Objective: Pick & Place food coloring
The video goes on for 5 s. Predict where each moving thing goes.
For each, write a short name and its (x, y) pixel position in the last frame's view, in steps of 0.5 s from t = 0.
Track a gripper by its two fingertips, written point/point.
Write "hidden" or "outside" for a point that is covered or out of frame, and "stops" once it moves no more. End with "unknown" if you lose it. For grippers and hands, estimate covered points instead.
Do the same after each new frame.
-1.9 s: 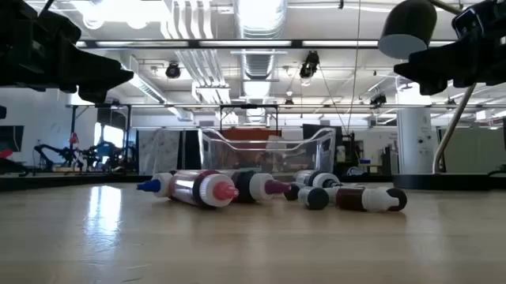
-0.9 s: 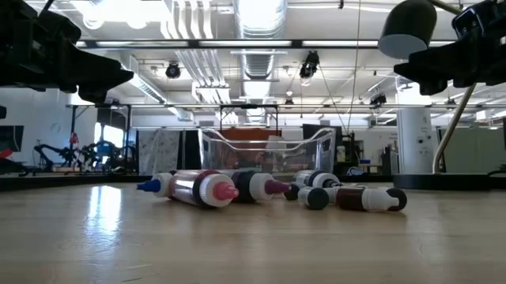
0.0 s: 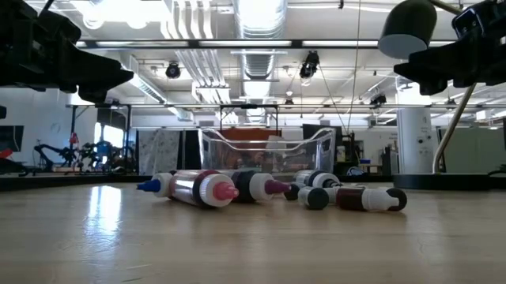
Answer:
robot's right gripper: (407, 60)/(394, 70) (407, 61)/(394, 70) (407, 57)/(394, 74) (396, 56)/(392, 83) (395, 45)/(392, 73) (391, 95)/(398, 124) (372, 122)/(396, 144) (365, 167)/(402, 175) (346, 181)/(384, 185) (355, 203)/(382, 204) (362, 195)/(372, 196)

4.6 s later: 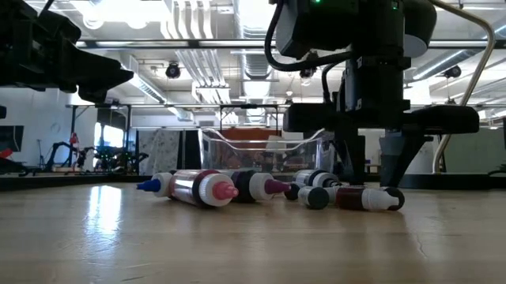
robot's left gripper: (131, 83)/(122, 77) (131, 83)/(122, 77) (131, 83)/(122, 77) (131, 83)/(122, 77) (131, 83)/(122, 77) (131, 79)/(123, 78) (129, 82)/(123, 62) (134, 93)/(135, 74) stops
robot's right gripper: (360, 203)/(382, 203) (351, 173)/(360, 174) (302, 92)/(309, 94) (297, 106)/(303, 108) (286, 99)/(309, 105) (307, 98)/(330, 106) (355, 124)/(386, 128) (341, 150)/(376, 157) (349, 175)/(383, 182) (317, 160)/(349, 169) (322, 166)/(355, 173)

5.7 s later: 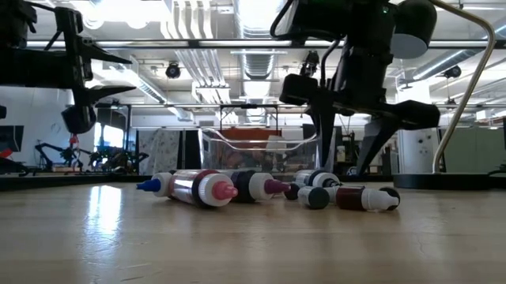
blue food coloring bottle: (174, 184) (174, 184) (174, 184) (174, 184) (174, 184) (174, 184) (173, 184) (170, 175) (173, 134) (183, 96) (164, 95)
robot's left gripper: (133, 93)/(134, 73) (130, 107)/(132, 88) (127, 107)/(132, 89) (117, 108)/(124, 93) (132, 154)/(142, 149) (148, 171)/(165, 165) (160, 182)/(176, 177) (158, 196)/(172, 193) (157, 186)/(165, 183) (160, 72)/(164, 70) (163, 80)/(158, 81)
robot's right gripper: (324, 166)/(357, 173) (325, 165)/(358, 173) (348, 171)/(377, 174) (378, 191)/(399, 188) (382, 183)/(399, 180) (388, 172)/(405, 170) (388, 171)/(405, 169) (388, 171)/(406, 169) (389, 171)/(406, 169) (388, 171)/(403, 168) (388, 157)/(404, 156)

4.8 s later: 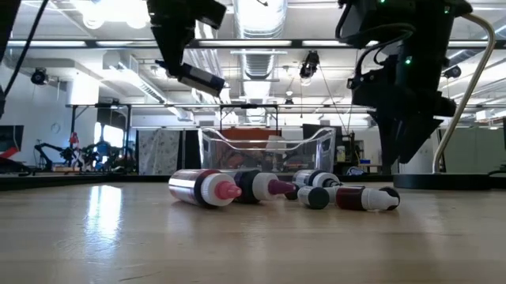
blue food coloring bottle: (195, 77) (119, 121) (79, 141) (49, 157) (54, 158) (60, 158) (65, 159) (68, 159) stops
robot's left gripper: (173, 75)/(172, 75) (108, 108)/(94, 110) (67, 133)/(52, 134) (52, 139)/(36, 139) (54, 139)/(39, 139) (67, 137)/(50, 138) (71, 136)/(52, 137) (92, 122)/(78, 124) (84, 87)/(88, 85) (68, 103)/(79, 101) (63, 126)/(73, 126)
robot's right gripper: (388, 164)/(402, 163) (388, 156)/(405, 156) (397, 162)/(414, 161) (408, 170)/(426, 169) (402, 169)/(421, 169) stops

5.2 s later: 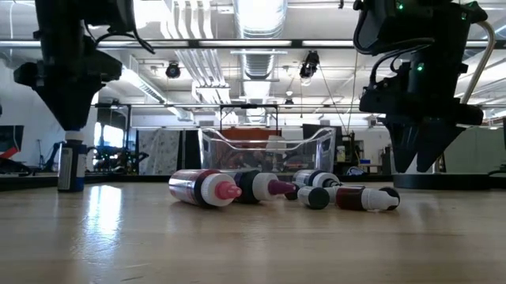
blue food coloring bottle: (73, 159) (74, 159) (76, 159) (75, 159) (94, 142) (185, 87) (224, 113) (222, 140) (221, 163) (222, 167) (222, 168)
robot's left gripper: (71, 128)/(81, 128) (73, 139)/(83, 139) (81, 135)/(91, 135) (75, 139)/(84, 140) (93, 125)/(99, 124) (195, 67)/(200, 65) (225, 105)/(228, 104) (218, 139)/(222, 140) (215, 143)/(221, 144) (215, 93)/(220, 92) (175, 87)/(178, 82)
robot's right gripper: (401, 172)/(420, 172) (398, 172)/(418, 172) (398, 172)/(418, 172) (397, 172)/(417, 172) (397, 172)/(418, 172) (411, 170)/(431, 169) (417, 158)/(442, 161) (422, 163)/(449, 166) (424, 166)/(451, 168) (413, 163)/(432, 167) (426, 162)/(415, 168)

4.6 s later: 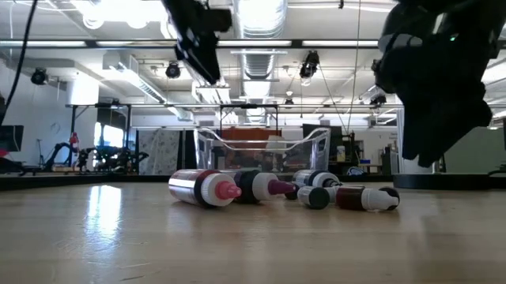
pink food coloring bottle: (204, 189) (204, 189) (204, 189) (204, 189) (204, 189) (194, 188) (205, 140) (191, 106) (155, 102) (138, 149) (141, 157)
robot's left gripper: (212, 80)/(216, 78) (165, 96)/(168, 91) (164, 120)/(158, 116) (185, 136)/(164, 141) (239, 151)/(213, 159) (229, 203)/(201, 212) (228, 189)/(214, 195) (230, 59)/(237, 55) (168, 91)/(177, 88) (145, 127)/(154, 125) (149, 136)/(158, 135)
robot's right gripper: (408, 159)/(422, 166) (421, 158)/(409, 165) (367, 130)/(362, 142) (366, 129)/(368, 141) (407, 140)/(411, 152) (415, 133)/(420, 145) (406, 133)/(411, 143) (383, 118)/(396, 129) (377, 128)/(392, 137) (355, 127)/(369, 132) (357, 135)/(370, 138)

